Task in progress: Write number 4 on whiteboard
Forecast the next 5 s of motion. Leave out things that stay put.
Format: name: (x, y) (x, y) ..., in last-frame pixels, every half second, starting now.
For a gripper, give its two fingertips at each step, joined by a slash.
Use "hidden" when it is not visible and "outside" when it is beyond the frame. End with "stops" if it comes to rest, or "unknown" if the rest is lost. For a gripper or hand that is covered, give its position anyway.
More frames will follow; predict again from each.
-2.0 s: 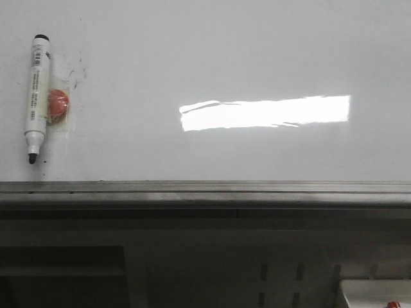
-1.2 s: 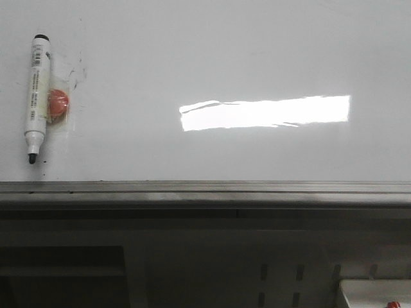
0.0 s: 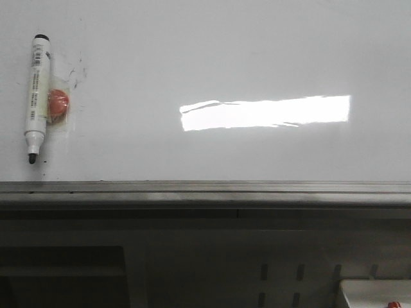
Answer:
white marker with taped red magnet: (39, 99) (39, 99) (39, 99) (39, 99) (39, 99) (71, 81) (102, 63) (129, 50) (132, 55) (138, 44) (154, 5)
left gripper: outside outside outside outside (55, 119)/(49, 112) (79, 115)/(70, 99) (102, 110)/(91, 87) (121, 108)/(108, 78) (123, 114)/(111, 82) (120, 109)/(112, 78) outside
right gripper: outside outside outside outside outside outside outside (200, 33)/(263, 35) (134, 9)/(193, 13) (137, 11)/(180, 10) outside

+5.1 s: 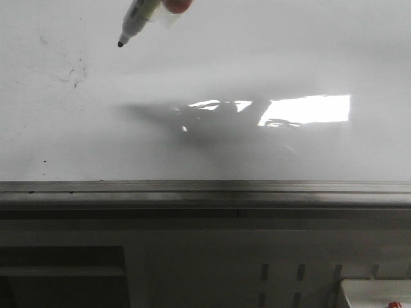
white marker with taped red magnet: (156, 0) (158, 28) (189, 50) (193, 22) (176, 31) (158, 60) (104, 62) (64, 57) (40, 46) (74, 95) (76, 104)
left gripper: outside outside outside outside outside outside (85, 123)/(64, 69) (75, 109)/(59, 71) (56, 83)/(49, 75) (85, 121)/(73, 109) (92, 130)/(78, 116)
right gripper: outside (146, 24)/(173, 22) (185, 21)/(212, 18) outside (184, 27)/(212, 23) (153, 26)/(184, 22) (93, 25)/(129, 21) outside outside outside outside

